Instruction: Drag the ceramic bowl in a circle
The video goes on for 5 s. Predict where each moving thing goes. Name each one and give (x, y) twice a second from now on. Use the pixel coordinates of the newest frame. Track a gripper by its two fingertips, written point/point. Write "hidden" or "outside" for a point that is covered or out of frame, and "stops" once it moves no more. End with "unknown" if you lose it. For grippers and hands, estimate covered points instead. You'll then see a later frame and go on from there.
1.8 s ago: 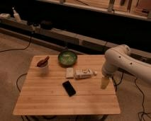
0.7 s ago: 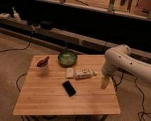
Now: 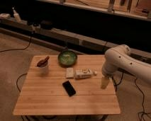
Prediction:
robot's right gripper: (103, 88)/(104, 72) (103, 87)/(103, 72) (103, 84)/(97, 68) (103, 79)/(94, 65) (104, 76)/(94, 62) (97, 70)/(86, 59) (93, 69)/(82, 59) (91, 64)/(77, 57) (85, 63)/(73, 56) (82, 66)/(70, 58) (80, 68)/(69, 61)

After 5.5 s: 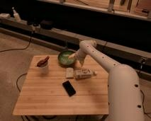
green ceramic bowl: (67, 59) (67, 59) (67, 59) (67, 58) (65, 62) (62, 67) (69, 71) (78, 71) (84, 66) (81, 61) (75, 65)
small white block: (70, 73) (70, 73) (70, 73) (70, 73) (70, 73) (71, 74) (77, 77) (84, 79) (88, 79) stops
white labelled bottle: (85, 74) (85, 74) (85, 74) (85, 74) (85, 74) (85, 74) (91, 75) (98, 75) (103, 74) (99, 73) (99, 73)
robot's right gripper: (81, 67)/(70, 60) (80, 65)/(69, 60) (78, 65)/(67, 60) (76, 65)/(70, 62) (71, 64)/(70, 64) (69, 69)/(68, 69) (81, 74)/(80, 74) (91, 79)/(91, 78) (94, 69)/(94, 69) (90, 63)/(89, 63) (82, 63)/(81, 63)

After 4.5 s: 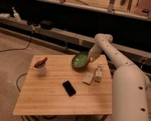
green ceramic bowl: (81, 61) (75, 65) (69, 69) (71, 73) (78, 71) (78, 65) (72, 63) (64, 67) (69, 73) (76, 71) (81, 65)
black smartphone: (69, 89) (69, 89) (69, 89) (69, 91) (70, 93) stops
robot's right gripper: (90, 63)/(89, 63) (82, 63)/(81, 63) (77, 68)/(76, 67) (83, 75)/(82, 74) (92, 75)/(91, 74) (90, 66)/(90, 65) (81, 63)/(80, 63) (75, 68)/(74, 67) (80, 75)/(80, 75) (91, 74)/(90, 74) (93, 67)/(92, 66)

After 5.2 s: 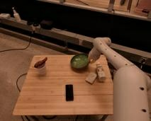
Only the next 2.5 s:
green ceramic bowl: (80, 62) (70, 61) (64, 68) (70, 74) (79, 72) (84, 64)
white labelled bottle: (101, 73) (101, 73) (101, 73) (101, 73) (101, 73) (104, 73)
robot's right gripper: (90, 64)/(90, 63) (80, 63)/(79, 62) (76, 68)/(75, 68) (83, 76)/(82, 76) (92, 75)/(91, 75) (94, 68)/(93, 67)

